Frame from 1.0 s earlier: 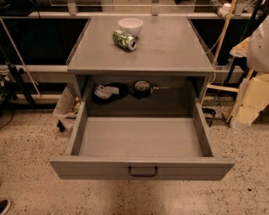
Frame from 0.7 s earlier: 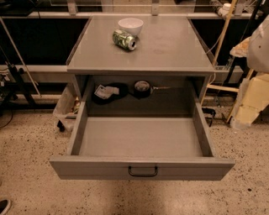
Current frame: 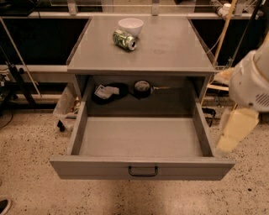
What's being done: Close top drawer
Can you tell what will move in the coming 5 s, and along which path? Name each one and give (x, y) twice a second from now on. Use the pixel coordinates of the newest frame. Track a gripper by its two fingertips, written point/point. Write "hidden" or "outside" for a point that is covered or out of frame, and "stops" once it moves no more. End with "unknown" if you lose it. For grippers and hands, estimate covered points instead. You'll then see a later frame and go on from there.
gray top drawer: (142, 131) (142, 131) (142, 131) (142, 131) (142, 131) (142, 124) (141, 110) (142, 110) (142, 107) stops
robot gripper: (220, 155)/(215, 77) (202, 184)/(201, 106) outside outside (172, 213)/(182, 178) (175, 213)/(186, 172) (174, 195)/(185, 151) (173, 188)/(184, 144) (169, 168)/(180, 125) (163, 145)/(174, 101) (161, 137)/(172, 93)

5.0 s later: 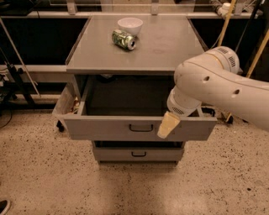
gray top drawer: (141, 106) (141, 106) (141, 106) (141, 106) (141, 105) (141, 105) (141, 105) (141, 105) (141, 105) (141, 102) (141, 98)
robot gripper: (161, 137)/(172, 93) (164, 158)/(175, 111) (168, 181)/(180, 129) (159, 168)/(169, 120) (155, 152)/(164, 109) (154, 158)/(163, 112) (154, 164)/(163, 115) (152, 172)/(162, 122) (147, 186)/(159, 134) (148, 174)/(159, 127) (148, 164)/(159, 121)

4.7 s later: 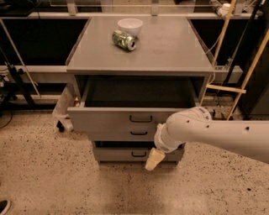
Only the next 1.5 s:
gray top drawer: (140, 101) (141, 97) (141, 94) (142, 91)
robot gripper: (148, 169)/(159, 125) (148, 162)/(159, 120) (148, 155)/(158, 115) (148, 150)/(157, 111)

